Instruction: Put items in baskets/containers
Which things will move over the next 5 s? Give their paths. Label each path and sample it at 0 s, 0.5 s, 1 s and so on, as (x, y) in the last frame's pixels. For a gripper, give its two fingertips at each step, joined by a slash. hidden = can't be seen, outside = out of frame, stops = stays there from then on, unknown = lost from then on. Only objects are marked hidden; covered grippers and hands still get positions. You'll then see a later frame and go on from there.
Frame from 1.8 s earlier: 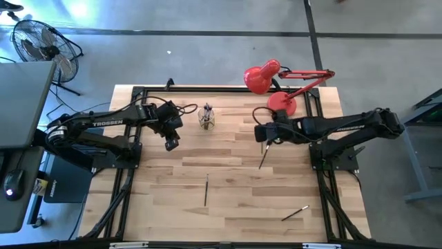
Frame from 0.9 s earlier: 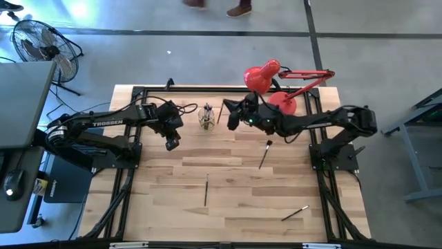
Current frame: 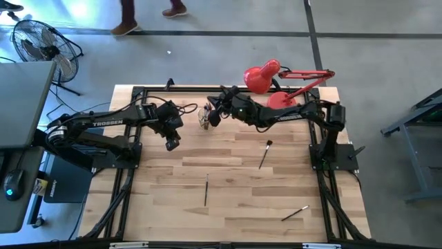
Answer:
robot's left gripper: (180, 138)/(180, 138) (180, 138)/(180, 138) (181, 138)/(181, 138) (185, 136)/(185, 136) (189, 137)/(192, 140) (196, 159)/(199, 161) (206, 168)/(210, 171) (208, 170)/(212, 172) (205, 172)/(210, 174) stops
robot's right gripper: (208, 98)/(208, 98) (208, 109)/(209, 108) (210, 107)/(214, 103) (238, 133)/(239, 131) (254, 155)/(254, 155) (267, 159)/(267, 159) (269, 161)/(269, 161) stops

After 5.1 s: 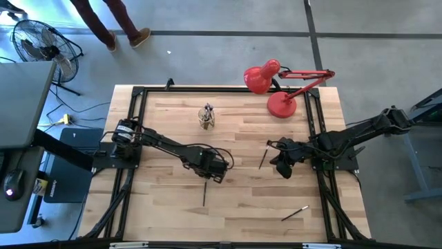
thin black makeup brush: (205, 190) (206, 175) (199, 142) (198, 112) (201, 106) (202, 108) (203, 113) stops
robot's left gripper: (207, 175)/(207, 175) (209, 165)/(209, 165) (201, 126)/(201, 126) (201, 97)/(201, 97) (199, 84)/(199, 84) (205, 96)/(205, 96) (205, 100)/(205, 100) (203, 98)/(204, 100) (203, 90)/(204, 96) (216, 110)/(217, 114) (219, 152)/(219, 152)
robot's right gripper: (270, 163)/(270, 163) (269, 161)/(269, 161) (267, 157)/(267, 157) (264, 148)/(264, 148) (264, 139)/(264, 139) (262, 135)/(262, 135) (263, 131)/(263, 131) (263, 127)/(263, 127) (263, 129)/(263, 129) (260, 141)/(260, 141) (260, 142)/(260, 141)

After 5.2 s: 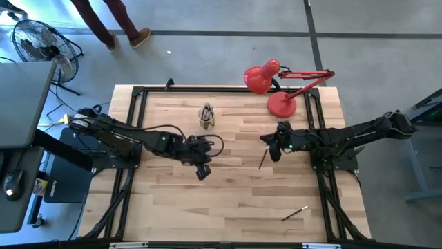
robot's left gripper: (212, 159)/(212, 159) (200, 162)/(200, 162) (187, 160)/(187, 160) (183, 163)/(183, 163) (186, 163)/(186, 163) (192, 161)/(192, 161) stops
robot's right gripper: (260, 138)/(260, 138) (258, 139)/(258, 139) (243, 163)/(243, 163) (267, 189)/(268, 189) (287, 199)/(291, 199) (300, 201)/(303, 198) (304, 200)/(304, 196) (304, 200)/(303, 196) (311, 213)/(309, 209) (311, 208)/(310, 204) (311, 207)/(311, 207)

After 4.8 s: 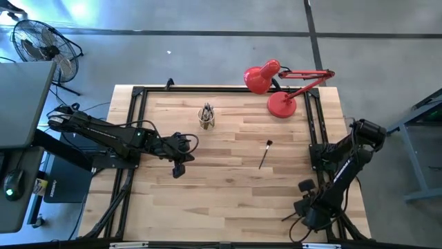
silver-tipped black makeup brush: (296, 213) (290, 209) (270, 189) (258, 177) hidden (253, 166) (253, 166) (253, 167) (253, 167) (253, 167) (251, 163)
robot's right gripper: (311, 209)/(309, 206) (305, 203)/(305, 203) (283, 190)/(283, 190) (264, 172)/(264, 172) (251, 160)/(251, 160) (245, 153)/(245, 153) (242, 156)/(245, 153) (235, 155)/(237, 153) (239, 157)/(242, 153) (238, 161)/(241, 157) (241, 162)/(241, 162)

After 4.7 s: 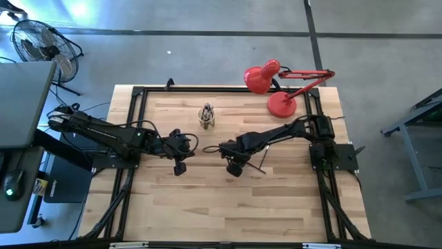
silver-tipped black makeup brush: (253, 167) (249, 160) (244, 153) (220, 135) (210, 120) (206, 114) stops
robot's left gripper: (194, 154)/(194, 154) (194, 154)/(194, 154) (194, 154)/(194, 154) (194, 154)/(194, 154) (194, 154)/(194, 154) (191, 154)/(191, 154) (192, 151)/(192, 151) (195, 150)/(195, 151) (192, 149)/(192, 149) (175, 135)/(175, 135) (171, 139)/(171, 139)
robot's right gripper: (239, 162)/(241, 158) (241, 160)/(241, 160) (238, 150)/(238, 150) (208, 121)/(208, 121) (201, 96)/(201, 96) (201, 108)/(201, 108) (204, 108)/(207, 104) (229, 122)/(232, 118) (254, 144)/(254, 143) (257, 163)/(257, 163) (265, 160)/(265, 160)

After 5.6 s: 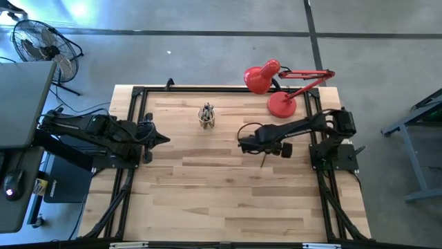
wide-headed black makeup brush: (266, 153) (266, 153) hidden hidden hidden (222, 158) (222, 158) (222, 159) (221, 160) (220, 157) (219, 153)
robot's right gripper: (267, 149)/(273, 150) (266, 149)/(271, 150) (259, 152)/(259, 152) (228, 142)/(228, 142) (218, 136)/(218, 136) (210, 136)/(210, 136) (211, 149)/(211, 149) (219, 155)/(222, 153) (214, 154)/(218, 150) (216, 158)/(216, 158) (211, 144)/(211, 144)

